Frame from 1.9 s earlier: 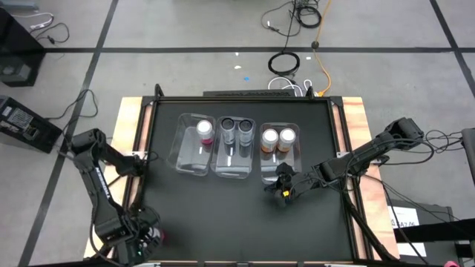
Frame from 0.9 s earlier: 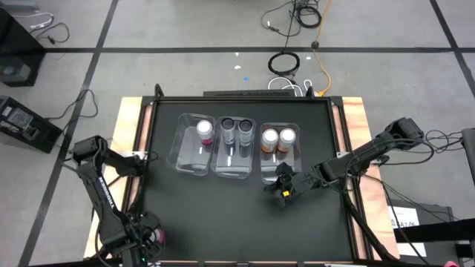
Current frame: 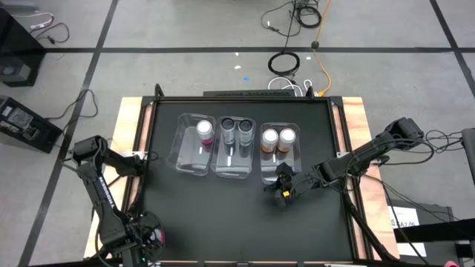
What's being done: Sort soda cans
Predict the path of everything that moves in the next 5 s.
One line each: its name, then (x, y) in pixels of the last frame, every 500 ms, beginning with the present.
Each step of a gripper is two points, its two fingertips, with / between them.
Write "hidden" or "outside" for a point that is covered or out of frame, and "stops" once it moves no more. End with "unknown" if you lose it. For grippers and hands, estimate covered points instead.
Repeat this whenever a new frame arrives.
pink bottle with white cap: (154, 236) (155, 233) (160, 219) (172, 191) (182, 159) (186, 144) (188, 138) (191, 134) stops
robot's left gripper: (144, 233)/(155, 245) (145, 232)/(157, 243) (145, 219)/(157, 229) (159, 191)/(171, 199) (172, 154)/(184, 159) (176, 139)/(187, 148) (179, 129)/(186, 141) (184, 126)/(190, 138) stops

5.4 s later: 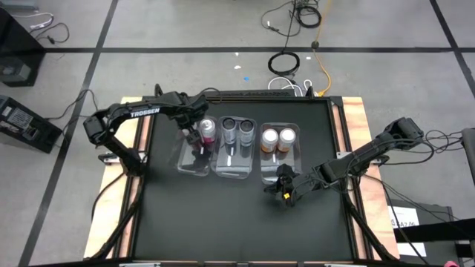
robot's left gripper: (185, 124)/(193, 137) (186, 120)/(193, 133) (181, 119)/(190, 132) (183, 123)/(191, 136) (182, 124)/(189, 136) (185, 136)/(185, 137) (179, 144)/(179, 144) (178, 149)/(178, 150) (189, 166)/(188, 168) (187, 166)/(187, 168) (183, 164)/(183, 166)
robot's right gripper: (264, 190)/(264, 190) (264, 190)/(264, 190) (263, 190)/(263, 190) (263, 190)/(263, 190) (263, 189)/(263, 189) (263, 188)/(263, 188) (263, 189)/(263, 189) (263, 189)/(263, 189) (274, 185)/(274, 185) (291, 170)/(291, 170) (290, 168)/(290, 168)

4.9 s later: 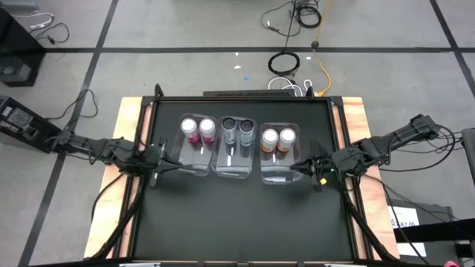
robot's left gripper: (183, 166)/(182, 168) (182, 160)/(182, 162) (183, 164)/(182, 166) (186, 164)/(185, 166) (186, 164)/(185, 166) (186, 164)/(185, 166) (186, 156)/(186, 158) stops
robot's right gripper: (290, 168)/(290, 168) (289, 168)/(289, 168) (289, 166)/(289, 166) (289, 166)/(289, 166) (289, 167)/(289, 167) (290, 168)/(290, 168) (285, 167)/(285, 167) (288, 155)/(288, 155) (294, 156)/(294, 156) (296, 158)/(296, 158) (294, 168)/(294, 168)

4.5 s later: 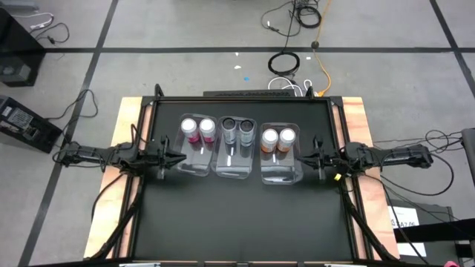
robot's right gripper: (296, 158)/(296, 158) (294, 168)/(294, 168) stops

